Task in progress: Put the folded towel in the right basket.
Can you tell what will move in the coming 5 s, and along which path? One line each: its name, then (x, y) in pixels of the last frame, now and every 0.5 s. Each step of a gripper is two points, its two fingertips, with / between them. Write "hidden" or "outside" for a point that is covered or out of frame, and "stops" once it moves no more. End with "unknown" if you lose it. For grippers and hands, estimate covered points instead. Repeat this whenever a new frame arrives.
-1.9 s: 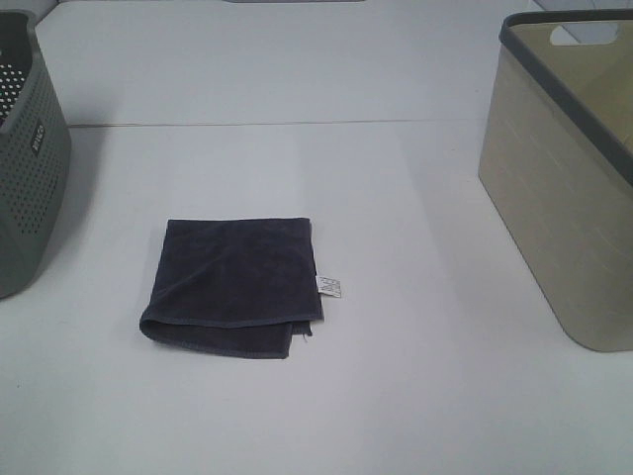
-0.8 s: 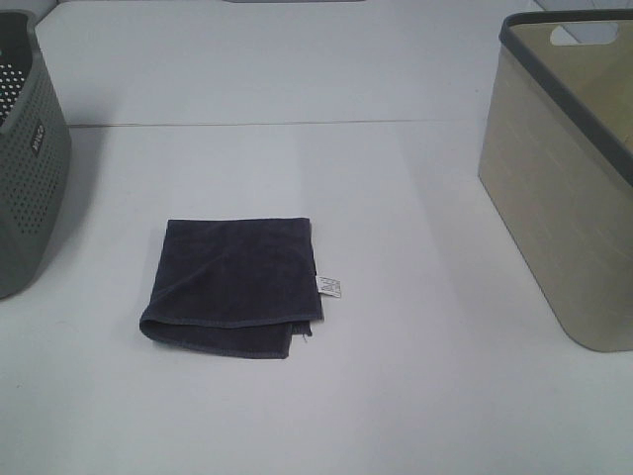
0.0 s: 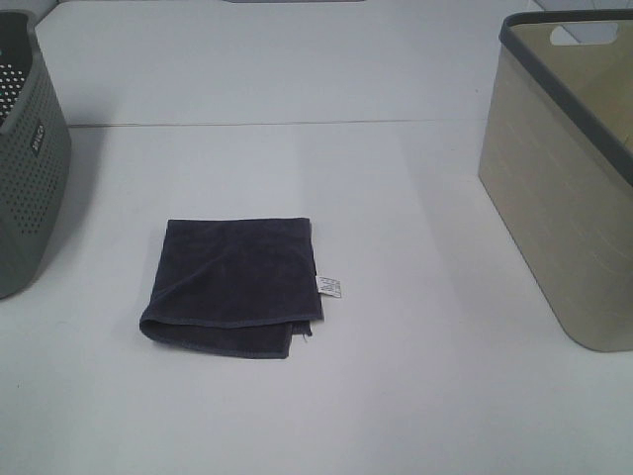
dark folded towel: (234, 286) (234, 286) (234, 286) (234, 286) (234, 286) (234, 286) (234, 286) (234, 286) (234, 286) (229, 287) (160, 302)
black robot gripper: outside outside outside outside outside outside (330, 117)/(422, 156) (271, 174)/(355, 209) (264, 204)/(342, 239) (254, 236)/(321, 269) (208, 294)/(220, 302)

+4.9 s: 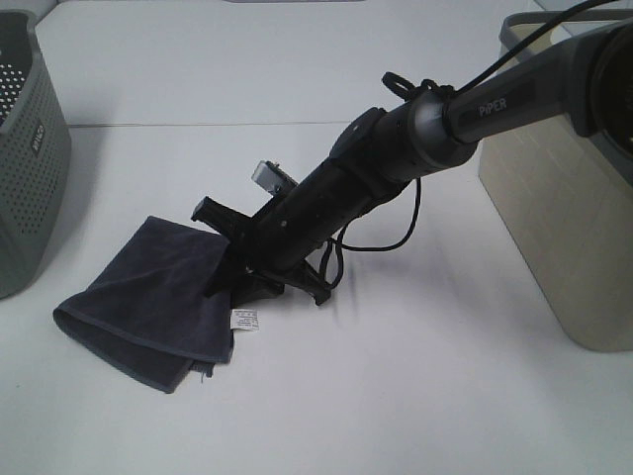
dark folded towel: (160, 302) (160, 302) (178, 282) (251, 158) (441, 56) (590, 35) hidden hidden hidden hidden hidden
black robot gripper: (208, 294)/(220, 303) (213, 297)/(220, 300) (208, 244)/(214, 248) (264, 100)/(270, 105) outside outside outside outside outside outside outside

